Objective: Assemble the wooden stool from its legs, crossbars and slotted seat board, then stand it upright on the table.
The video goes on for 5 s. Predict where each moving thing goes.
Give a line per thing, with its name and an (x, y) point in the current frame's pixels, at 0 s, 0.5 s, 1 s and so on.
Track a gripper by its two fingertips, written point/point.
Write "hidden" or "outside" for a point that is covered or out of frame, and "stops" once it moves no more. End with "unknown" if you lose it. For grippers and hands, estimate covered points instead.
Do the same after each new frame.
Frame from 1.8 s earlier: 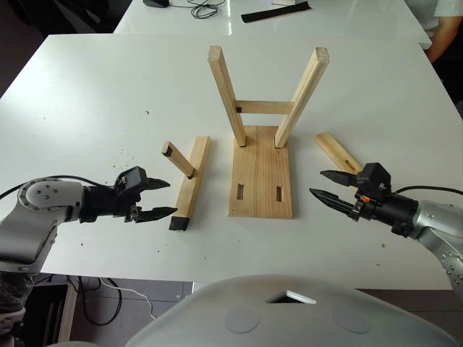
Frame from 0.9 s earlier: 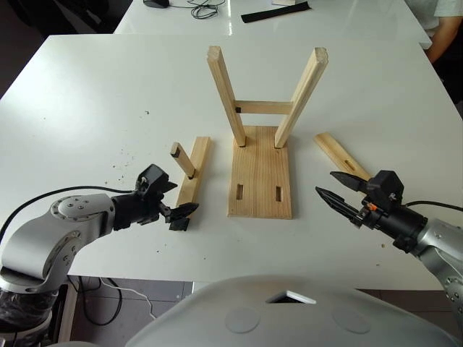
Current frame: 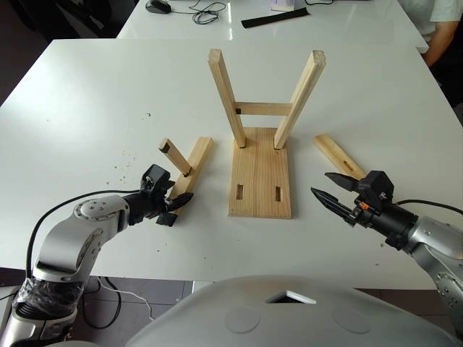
wooden leg with crossbar: (183, 176) (156, 134) (124, 14) (253, 45) (307, 69) (305, 72) (313, 83) (331, 109) (313, 152) (308, 170) (309, 170)
left gripper: (176, 182)/(194, 194) (142, 147)/(160, 152) (109, 0)/(136, 0) (222, 70)/(244, 96) (256, 117)/(273, 148) (261, 120)/(278, 151) (258, 130)/(272, 160) (230, 159)/(238, 184) (220, 156)/(229, 179) stops
right gripper: (324, 173)/(310, 188) (326, 166)/(313, 180) (350, 106)/(336, 125) (321, 75)/(323, 114) (302, 56)/(315, 104) (291, 82)/(297, 117) (299, 92)/(302, 125) (318, 109)/(315, 137) (309, 148)/(307, 173) (303, 164)/(304, 188) (302, 162)/(304, 187)

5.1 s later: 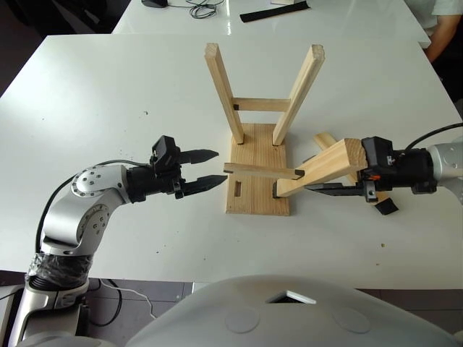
wooden stool seat with two legs: (260, 138) (276, 137) (262, 134) stops
wooden leg with crossbar: (309, 169) (318, 168) (304, 166) (303, 162) (303, 164) (304, 168) (306, 171) stops
slotted wooden leg: (355, 172) (355, 172) (355, 172) (355, 172) (355, 172) (355, 172) (355, 172) (355, 172) (356, 171) (380, 70) (360, 44)
left gripper: (219, 154)/(228, 176) (219, 153)/(228, 176) (223, 153)/(231, 176) (221, 154)/(230, 176) (221, 153)/(229, 175) (209, 152)/(219, 172) (189, 150)/(203, 168) (194, 141)/(208, 160) (171, 119)/(188, 136) (214, 23)/(239, 45) (248, 0)/(278, 21)
right gripper: (302, 161)/(304, 187) (311, 162)/(312, 185) (297, 163)/(297, 184) (296, 162)/(297, 182) (295, 166)/(296, 185) (329, 165)/(320, 185) (387, 160)/(361, 181) (378, 173)/(355, 189) (376, 178)/(358, 189) (405, 96)/(382, 107) (394, 79)/(373, 98)

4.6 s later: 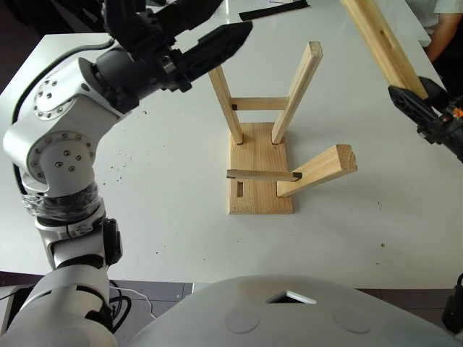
wooden leg with crossbar: (306, 171) (306, 171) (306, 171) (306, 171) (306, 171) (306, 171) (306, 171) (306, 171) (306, 171) (304, 171) (297, 167)
slotted wooden leg: (386, 45) (353, 44) (321, 44) (296, 54) (286, 57) (223, 44) (145, 53) (168, 147) (191, 160) (201, 167) (201, 161)
left gripper: (226, 0)/(253, 24) (254, 0)/(284, 21) (282, 0)/(315, 17) (313, 16)/(331, 42) (323, 22)/(329, 54) (245, 11)/(256, 35) (153, 26)/(168, 43) (192, 133)/(198, 156) (212, 146)/(219, 168) (222, 154)/(228, 177) (223, 150)/(227, 174)
right gripper: (412, 75)/(388, 87) (389, 80)/(369, 101) (365, 85)/(351, 114) (346, 100)/(335, 133) (339, 104)/(329, 139) (356, 104)/(346, 135) (381, 107)/(371, 133) (387, 106)/(378, 132) (378, 107)/(370, 133) (371, 111)/(363, 138) (365, 120)/(357, 148)

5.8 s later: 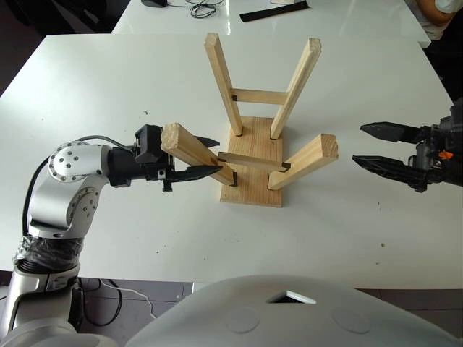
wooden stool seat with two legs: (257, 129) (258, 132) (251, 128) (243, 123) (239, 119) (244, 116) (255, 115) (259, 111) (259, 110) (258, 111) (257, 113)
wooden leg with crossbar: (292, 161) (298, 164) (292, 157) (286, 147) (281, 139) (289, 135) (307, 132) (316, 125) (315, 123) (311, 127) (308, 130)
slotted wooden leg: (198, 155) (200, 160) (196, 153) (194, 148) (199, 146) (209, 143) (227, 140) (237, 135) (237, 134) (233, 137) (229, 140)
left gripper: (220, 144)/(223, 168) (224, 150)/(227, 173) (220, 143)/(223, 167) (216, 139)/(219, 162) (218, 137)/(222, 158) (227, 133)/(231, 154) (244, 131)/(249, 151) (254, 126)/(259, 146) (247, 128)/(253, 148) (233, 133)/(240, 154) (219, 138)/(226, 160)
right gripper: (360, 128)/(352, 157) (358, 131)/(349, 160) (356, 133)/(347, 163) (353, 136)/(344, 166) (347, 124)/(337, 157) (326, 104)/(315, 135) (282, 108)/(274, 121) (266, 114)/(260, 118) (284, 114)/(279, 118) (313, 111)/(307, 115) (341, 108)/(336, 112)

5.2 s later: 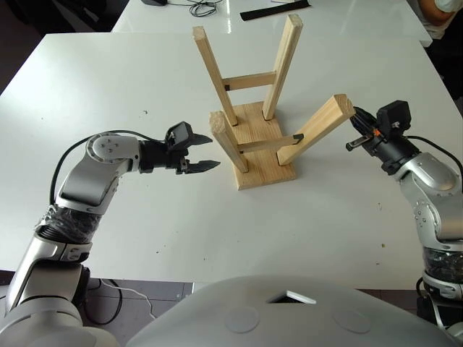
wooden stool seat with two legs: (256, 114) (254, 115) (252, 117) (250, 119) (256, 119) (263, 120) (267, 122) (272, 126) (271, 130) (269, 130) (261, 121)
wooden leg with crossbar: (307, 132) (300, 136) (291, 142) (286, 146) (291, 147) (299, 147) (309, 149) (327, 154) (334, 155) (342, 147) (347, 113)
slotted wooden leg: (228, 142) (220, 142) (211, 141) (204, 141) (209, 140) (218, 140) (229, 147) (247, 160) (256, 167) (270, 168) (297, 152)
left gripper: (213, 140)/(221, 163) (203, 139)/(216, 157) (190, 135)/(208, 153) (163, 121)/(190, 138) (161, 110)/(191, 127) (181, 104)/(207, 128) (188, 110)/(215, 139) (223, 132)/(242, 163) (240, 140)/(252, 172) (256, 149)/(264, 183) (248, 151)/(257, 182)
right gripper: (353, 106)/(348, 111) (314, 151)/(307, 156) (330, 152)/(316, 159) (408, 122)/(378, 123) (401, 114)/(364, 112) (353, 114)/(322, 118) (360, 123)/(331, 129) (329, 144)/(308, 151) (301, 183)/(290, 191) (285, 207)/(281, 215) (312, 180)/(308, 183)

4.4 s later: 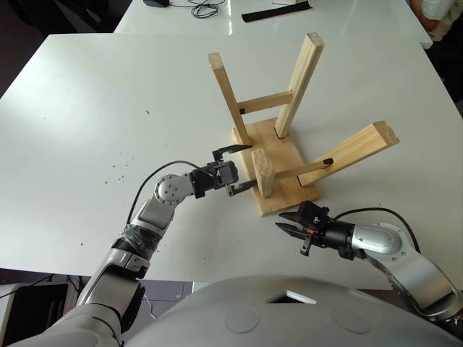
wooden stool seat with two legs: (271, 132) (260, 121) (262, 120) (249, 119) (244, 134) (247, 145) (246, 145) (245, 152) (249, 166) (248, 150) (252, 154)
wooden leg with crossbar: (341, 155) (347, 113) (348, 113) (335, 103) (330, 107) (332, 111) (331, 111) (328, 114) (314, 115) (299, 123) (292, 147)
slotted wooden leg: (263, 172) (297, 152) (298, 152) (290, 147) (317, 157) (337, 164) (336, 164) (339, 169) (347, 141) (326, 108) (313, 117)
left gripper: (252, 146)/(260, 180) (270, 162)/(276, 195) (159, 106)/(182, 129) (194, 100)/(213, 122) (197, 125)/(215, 150) (199, 153)/(216, 179) (191, 142)/(211, 166) (199, 157)/(216, 181) (196, 178)/(212, 206) (191, 165)/(203, 197) (182, 145)/(196, 176)
right gripper: (279, 214)/(275, 223) (309, 181)/(305, 184) (324, 174)/(320, 176) (313, 162)/(309, 165) (320, 167)/(317, 171) (342, 176)/(337, 180) (329, 179)/(319, 192) (333, 184)/(320, 194) (341, 181)/(334, 196) (345, 165)/(339, 182) (344, 161)/(339, 181)

